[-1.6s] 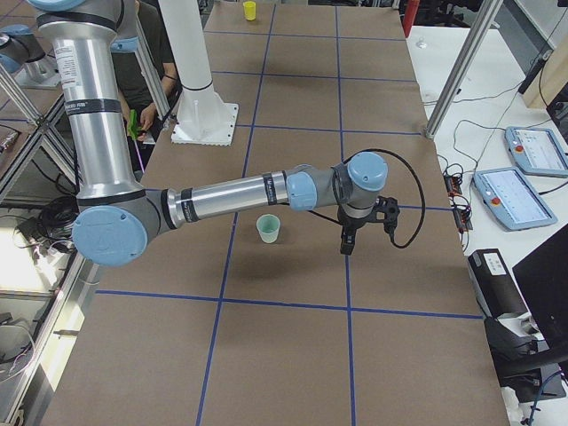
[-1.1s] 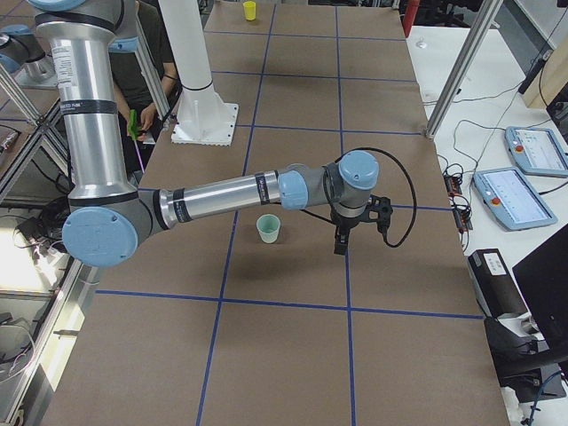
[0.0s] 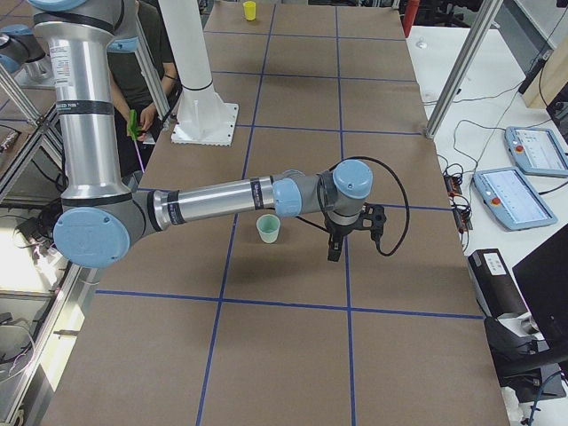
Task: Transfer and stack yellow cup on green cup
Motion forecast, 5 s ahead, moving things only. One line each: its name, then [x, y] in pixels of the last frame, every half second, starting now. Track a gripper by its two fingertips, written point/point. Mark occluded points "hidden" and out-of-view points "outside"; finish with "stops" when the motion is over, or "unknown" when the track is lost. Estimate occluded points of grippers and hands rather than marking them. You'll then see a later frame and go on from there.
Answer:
robot's left gripper: outside outside outside [306, 4]/[314, 13] [300, 17]/[312, 25] [284, 13]/[298, 19] [268, 14]/[282, 15] [258, 16]/[270, 16] [252, 17]/[264, 15] [248, 14]/[260, 12] [247, 14]/[259, 12]
robot's right gripper: [336, 228]/[332, 256] [334, 229]/[330, 257] [330, 224]/[328, 251] [326, 222]/[326, 248] [324, 219]/[324, 245] [320, 214]/[321, 238] [320, 205]/[321, 229] [317, 204]/[318, 228] stops

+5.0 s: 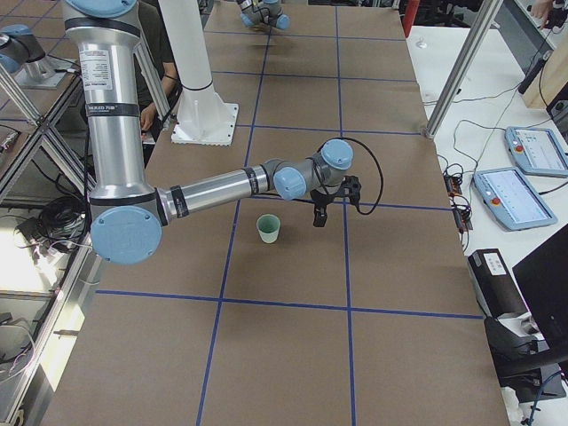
yellow cup: hidden hidden hidden hidden [251, 6] hidden hidden [305, 2] [319, 16] [341, 38] [353, 58]
robot's left gripper: [247, 14]/[259, 12] [246, 14]/[257, 11] [245, 14]/[255, 11] [244, 13]/[253, 11] [244, 5]/[252, 4] outside/[261, 0] outside outside/[303, 2] [323, 15]/[331, 20] [348, 32]/[352, 39] [356, 68]/[355, 75]
robot's right gripper: [315, 201]/[316, 224] [315, 197]/[316, 221] [315, 194]/[315, 218] [316, 192]/[316, 215] [316, 191]/[316, 214] [316, 191]/[316, 214] [316, 191]/[316, 214] [316, 191]/[316, 215] [318, 197]/[318, 220] [324, 195]/[323, 217] [342, 164]/[341, 187]

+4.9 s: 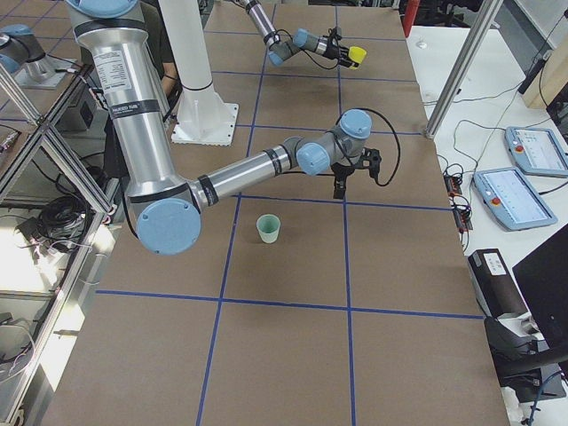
yellow cup: [357, 55] [341, 69] [326, 83] [313, 95] [304, 103] [299, 108] [298, 108] [296, 108] [296, 108] [296, 108] hidden
robot's left gripper: [358, 58]/[359, 66] [348, 97]/[341, 104] [332, 107]/[320, 113] [320, 104]/[307, 108] [314, 106]/[300, 109] [307, 110]/[293, 112] stops
robot's right gripper: [338, 173]/[337, 196] [344, 139]/[342, 160] [334, 121]/[335, 142] [326, 109]/[327, 130] [314, 99]/[316, 120] [307, 101]/[308, 120] [303, 103]/[303, 119] [299, 104]/[299, 118] [298, 105]/[298, 118] [297, 106]/[296, 116] [296, 109]/[296, 112]

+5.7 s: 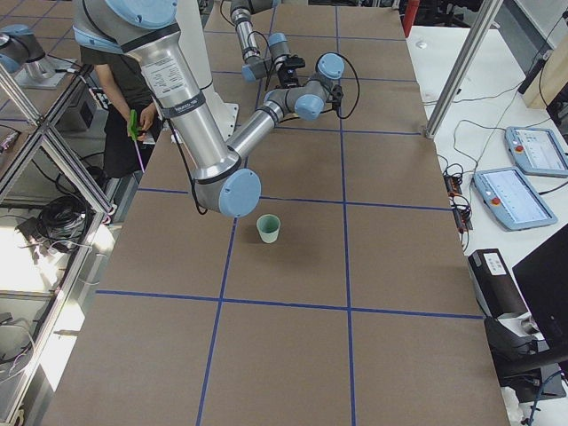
yellow cup: hidden hidden [316, 155] [296, 183] [281, 204] [274, 216] [270, 223] stops
robot's left gripper: [307, 107]/[288, 109] [306, 108]/[287, 111] [310, 108]/[293, 113] [316, 107]/[300, 115] [316, 107]/[301, 115] [316, 107]/[301, 115] [315, 107]/[300, 115] [315, 107]/[300, 115] [317, 106]/[303, 114] [347, 90]/[337, 103] [371, 70]/[366, 85]
robot's right gripper: [300, 111]/[300, 112] [312, 120]/[312, 121] [310, 160]/[310, 161] [287, 188]/[286, 189] [271, 206]/[270, 207] [265, 216]/[264, 216] [262, 218]/[261, 219] [264, 218]/[259, 224] [277, 206]/[262, 226] [312, 201]/[299, 222] [341, 199]/[330, 222]

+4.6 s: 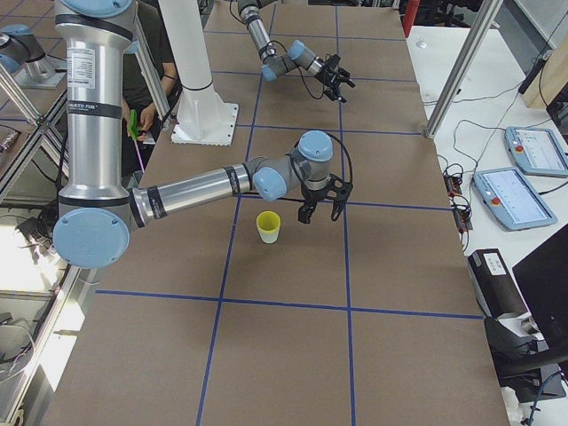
robot's left gripper: [354, 86]/[346, 100] [373, 64]/[369, 79] [369, 44]/[369, 54] [354, 31]/[352, 39] [354, 18]/[352, 26] [351, 2]/[350, 9] outside/[341, 2] outside/[325, 2] outside stops
robot's right gripper: [320, 200]/[307, 221] [346, 200]/[335, 223] [357, 201]/[349, 225] [363, 199]/[357, 225] [358, 214]/[355, 240] [354, 221]/[353, 247] [350, 223]/[349, 250] [346, 228]/[346, 255] [342, 231]/[341, 258] [334, 232]/[332, 259] [322, 238]/[319, 266]

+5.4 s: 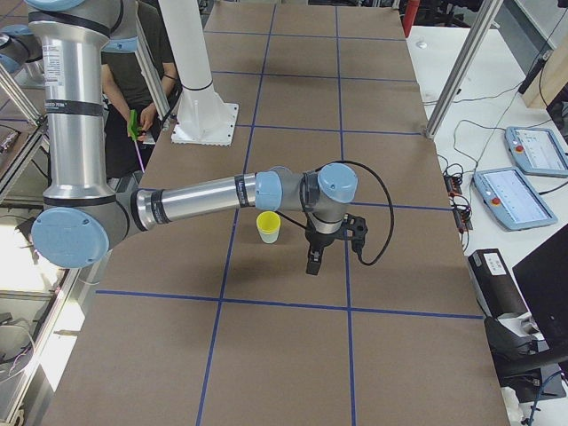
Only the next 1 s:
robot's right gripper: [314, 243]/[310, 271] [304, 250]/[303, 279] [304, 250]/[303, 279]

